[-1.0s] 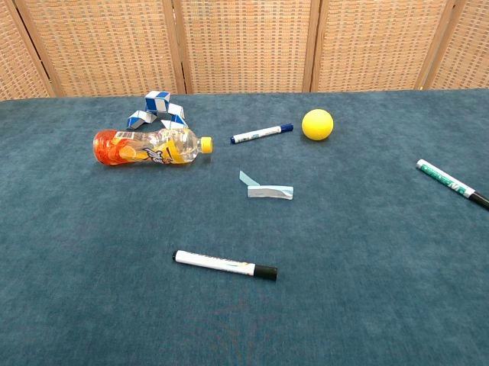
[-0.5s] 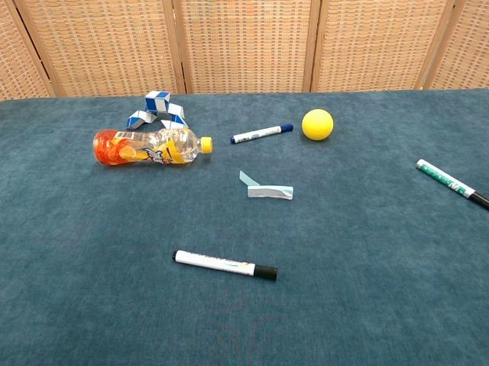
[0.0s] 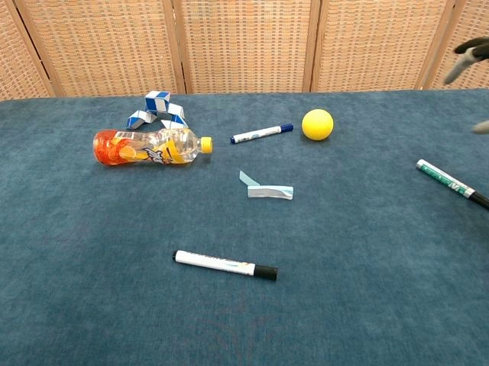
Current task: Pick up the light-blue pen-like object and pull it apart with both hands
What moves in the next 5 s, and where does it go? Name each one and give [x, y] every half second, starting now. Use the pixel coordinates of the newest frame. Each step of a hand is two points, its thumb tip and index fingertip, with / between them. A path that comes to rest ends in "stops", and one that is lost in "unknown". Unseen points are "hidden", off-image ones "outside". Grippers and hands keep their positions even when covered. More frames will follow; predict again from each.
light-blue sticky note pad: [270, 192] [270, 192] [270, 192] [270, 192] [270, 192] [270, 192] [271, 192] [272, 172] [279, 153] [274, 147] [254, 143]
light-blue paper strip: [251, 181] [251, 181] [251, 181] [251, 181] [251, 181] [251, 181] [251, 183] [247, 165] [253, 146] [245, 141] [226, 135]
left robot hand: outside outside outside outside outside outside outside outside [9, 98]/[37, 14] [116, 114]/[138, 65] [190, 130]/[205, 95]
right robot hand: [473, 130]/[446, 82] [366, 136]/[355, 108] [314, 167]/[309, 145] [291, 190]/[287, 168] [284, 194]/[281, 177] [285, 196]/[283, 183] [289, 194]/[288, 185] [290, 170]/[289, 161] [299, 151]/[297, 143] [294, 144]/[292, 136] [275, 142]/[274, 133]

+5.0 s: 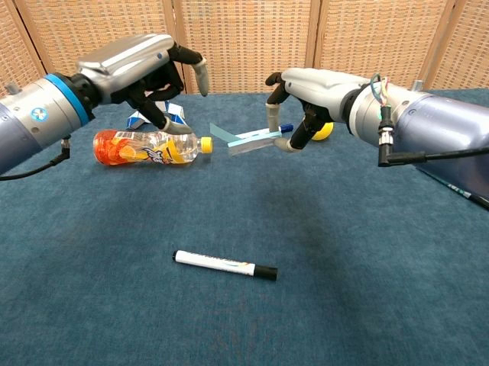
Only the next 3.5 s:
light-blue sticky note pad: [254, 143] [251, 148] [257, 142] [260, 140] [261, 138] [276, 137] [296, 159] [303, 189]
light-blue paper strip: [226, 135] [222, 140] [228, 133] [231, 131] [231, 130] [200, 126] [147, 141] [135, 171]
left robot hand: [190, 130]/[205, 95] [210, 135]/[215, 112] [219, 136]/[221, 120] [222, 130]/[223, 121] [221, 129]/[220, 123] [188, 126]/[188, 121] [121, 132]/[133, 96] [83, 144]/[113, 63]
right robot hand: [275, 142]/[274, 133] [271, 145]/[270, 136] [277, 140]/[277, 131] [280, 138]/[279, 129] [282, 138]/[282, 128] [296, 136]/[295, 127] [319, 140]/[310, 107] [330, 145]/[313, 75]

